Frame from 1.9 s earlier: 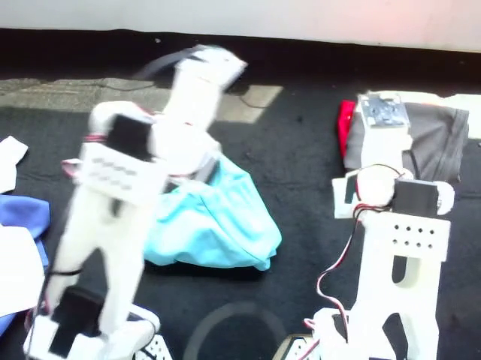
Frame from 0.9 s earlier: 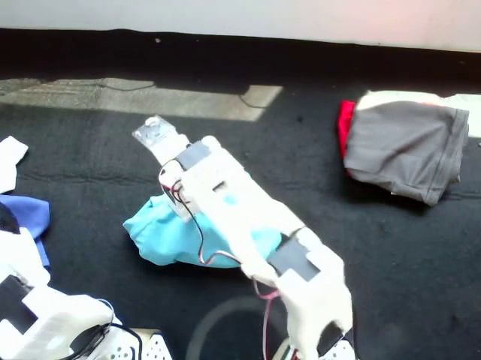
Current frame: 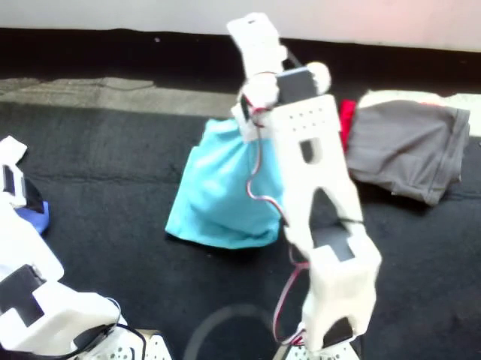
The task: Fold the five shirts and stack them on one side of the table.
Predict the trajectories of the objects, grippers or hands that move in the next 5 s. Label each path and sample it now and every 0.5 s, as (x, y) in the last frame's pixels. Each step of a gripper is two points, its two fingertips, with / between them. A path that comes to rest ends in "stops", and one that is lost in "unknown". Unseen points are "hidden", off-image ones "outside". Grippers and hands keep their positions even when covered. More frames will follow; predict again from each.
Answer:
turquoise T-shirt: (231, 187) (249, 191) (268, 194) (284, 200) (292, 205) stops
left gripper: (41, 213)/(23, 226) (90, 218)/(72, 223) (139, 224)/(122, 219) (179, 233)/(160, 218) (192, 238)/(173, 219) (190, 236)/(172, 219) (193, 240)/(172, 224) (198, 237)/(172, 231) (202, 241)/(185, 235) (207, 246)/(198, 240) (201, 232)/(194, 228)
right gripper: (250, 131)/(259, 129) (293, 140)/(301, 139) (335, 149)/(344, 149) (367, 159)/(375, 161) (376, 168)/(384, 169) (376, 168)/(384, 169) (376, 168)/(384, 169) (376, 168)/(385, 170) (376, 170)/(392, 172) (376, 171)/(399, 175) (358, 201)/(383, 203)

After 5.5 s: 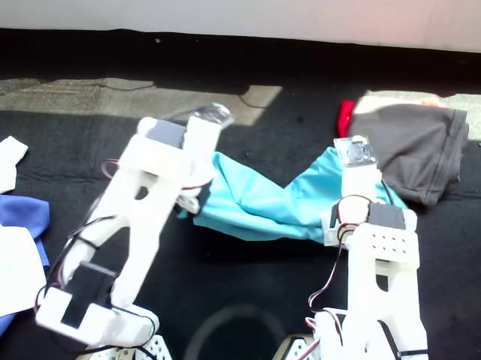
turquoise T-shirt: (293, 202) (250, 196) (249, 195) (246, 192) (229, 214) (234, 221) (240, 225) (237, 225) (223, 220) (211, 208) (208, 207)
left gripper: (193, 214)/(186, 211) (137, 174)/(129, 173) (138, 173)/(130, 172) (135, 170)/(127, 169) (121, 172)/(113, 173) (125, 182)/(117, 182) (128, 184)/(119, 184) (118, 180)/(110, 181) (98, 177)/(91, 178) (91, 178)/(84, 179) (92, 179)/(85, 181)
right gripper: (336, 237)/(362, 238) (296, 249)/(322, 241) (305, 235)/(318, 230) (326, 218)/(335, 217) (297, 254)/(306, 251) (307, 253)/(325, 249) (327, 238)/(349, 237) (321, 257)/(342, 254) (301, 272)/(318, 265) (312, 233)/(323, 230) (306, 233)/(318, 229)

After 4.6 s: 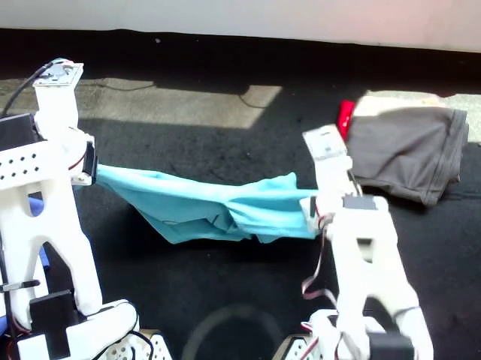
turquoise T-shirt: (210, 206) (208, 208) (206, 209) (206, 210) (207, 210) (218, 187) (229, 163) (235, 170) (234, 211) (233, 221) (223, 187)
left gripper: (91, 178)/(83, 179) (92, 180)/(85, 181) (94, 182)/(86, 183) (95, 183)/(87, 184) (95, 183)/(87, 184) (81, 156)/(73, 157) (68, 129)/(60, 130) (44, 133)/(36, 132) (26, 163)/(17, 162) (33, 170)/(23, 170) (58, 136)/(50, 136)
right gripper: (316, 225)/(325, 223) (303, 235)/(316, 230) (291, 245)/(308, 237) (288, 249)/(304, 241) (298, 244)/(306, 241) (332, 176)/(342, 173) (366, 107)/(378, 106) (411, 96)/(428, 92) (446, 160)/(466, 157) (440, 152)/(460, 147) (385, 75)/(401, 70)

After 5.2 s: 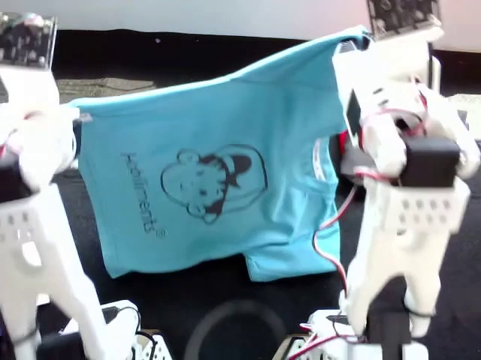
turquoise T-shirt: (216, 169) (210, 147) (213, 154) (215, 160) (221, 175) (221, 183) (221, 192) (222, 197) (221, 199) stops
left gripper: (71, 115)/(62, 116) (72, 83)/(64, 84) (104, 75)/(96, 76) (112, 87)/(105, 88) (120, 129)/(113, 130) (117, 159)/(110, 160) (115, 202)/(108, 201) (117, 229)/(110, 227) (118, 235)/(110, 233) (120, 236)/(100, 232) (104, 193)/(78, 192)
right gripper: (356, 43)/(368, 40) (339, 22)/(350, 19) (325, 52)/(334, 51) (322, 73)/(332, 72) (316, 122)/(325, 121) (317, 156)/(326, 156) (320, 208)/(328, 207) (320, 243)/(328, 242) (319, 257)/(328, 255) (319, 243)/(339, 241) (318, 208)/(343, 205)

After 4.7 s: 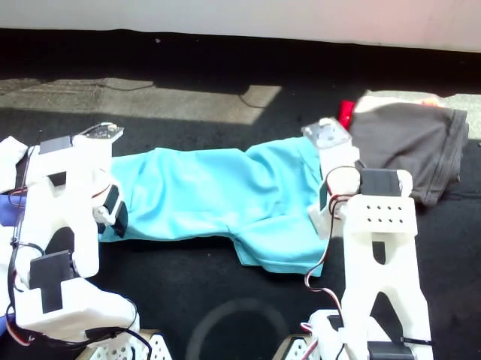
turquoise T-shirt: (220, 201) (220, 201) (220, 200) (219, 192) (218, 187) stops
left gripper: (121, 236)/(95, 232) (92, 164)/(68, 166) (123, 165)/(99, 165) (120, 158)/(98, 160) (110, 152)/(89, 155) (101, 152)/(82, 156) (91, 147)/(73, 152) (86, 135)/(65, 139) (111, 188)/(90, 187) (112, 204)/(95, 204) (112, 205)/(96, 206)
right gripper: (319, 235)/(345, 232) (316, 191)/(342, 187) (294, 168)/(317, 164) (300, 153)/(322, 152) (302, 148)/(323, 146) (293, 150)/(314, 148) (283, 157)/(305, 153) (269, 186)/(292, 177) (250, 224)/(271, 211) (250, 239)/(270, 227) (250, 238)/(271, 225)

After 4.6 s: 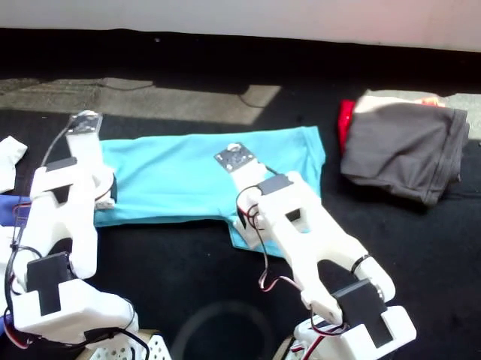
right gripper: (250, 243)/(271, 230) (251, 236)/(271, 224) (251, 230)/(271, 217) (250, 227)/(270, 214) (247, 239)/(265, 224) (281, 191)/(300, 183) (303, 147)/(324, 146) (311, 134)/(331, 134) (307, 135)/(326, 134) (296, 149)/(315, 146) (297, 153)/(310, 151)

